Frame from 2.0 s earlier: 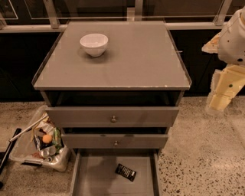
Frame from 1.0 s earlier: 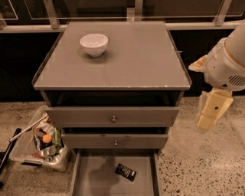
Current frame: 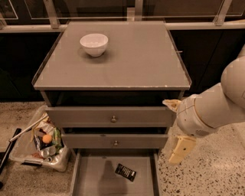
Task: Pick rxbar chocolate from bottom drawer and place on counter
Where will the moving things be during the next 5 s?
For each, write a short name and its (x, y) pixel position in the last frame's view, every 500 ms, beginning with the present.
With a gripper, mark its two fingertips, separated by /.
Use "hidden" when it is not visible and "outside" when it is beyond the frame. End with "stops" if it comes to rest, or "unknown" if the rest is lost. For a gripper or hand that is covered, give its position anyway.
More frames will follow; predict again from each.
robot gripper: (163, 102)/(170, 163) (156, 107)/(159, 165) (149, 112)/(149, 167) (146, 117)/(144, 167) (147, 122)/(143, 168) (146, 126)/(141, 171) (142, 130)/(137, 173) (139, 138)/(133, 178) (139, 144)/(132, 182) (139, 150)/(132, 185) (139, 153)/(131, 187)

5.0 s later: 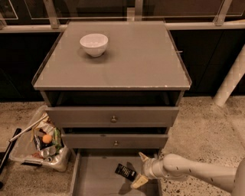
robot gripper: (139, 153)/(131, 187) (138, 157)/(130, 190) (135, 160)/(127, 193) (134, 162)/(125, 193) (132, 161)/(123, 191) (132, 161)/(123, 190) (129, 163)/(122, 186) (127, 167)/(122, 181) (126, 168)/(123, 178) stops

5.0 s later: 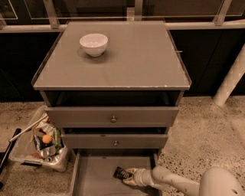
black rxbar chocolate bar: (124, 175) (125, 174) (126, 173) (127, 171) (129, 169) (132, 165) (138, 160) (140, 158) (144, 155) (148, 151) (151, 145)
robot gripper: (126, 170)/(123, 180) (127, 169)/(124, 179) (127, 168)/(124, 179) (129, 166)/(126, 177) (130, 164)/(128, 175) (133, 160)/(131, 172) (140, 155)/(137, 167) (141, 153)/(140, 165) (145, 150)/(143, 163) (148, 145)/(147, 159) (152, 139)/(150, 154)

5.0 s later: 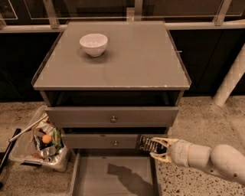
black rxbar chocolate bar: (151, 145) (148, 137) (142, 128) (142, 123) (142, 108) (140, 77) (141, 73) (138, 67) (136, 56) (135, 53) (134, 53)
robot gripper: (152, 139)/(150, 154) (147, 131)/(148, 146) (140, 121)/(142, 137) (140, 115)/(143, 132) (139, 100)/(142, 118) (138, 66)/(143, 86) (139, 63)/(143, 83) (136, 57)/(140, 76) (135, 48)/(138, 64) (134, 45)/(136, 60) (133, 45)/(134, 60)

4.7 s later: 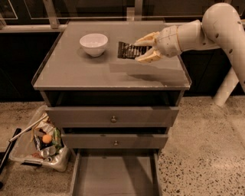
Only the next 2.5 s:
black rxbar chocolate bar: (135, 52) (133, 53) (134, 57) (136, 58) (138, 59) (138, 60)
robot gripper: (134, 44)/(135, 59) (133, 46)/(133, 60) (133, 49)/(134, 62) (136, 50)/(136, 64) (136, 51)/(137, 65) (137, 52)/(137, 66)

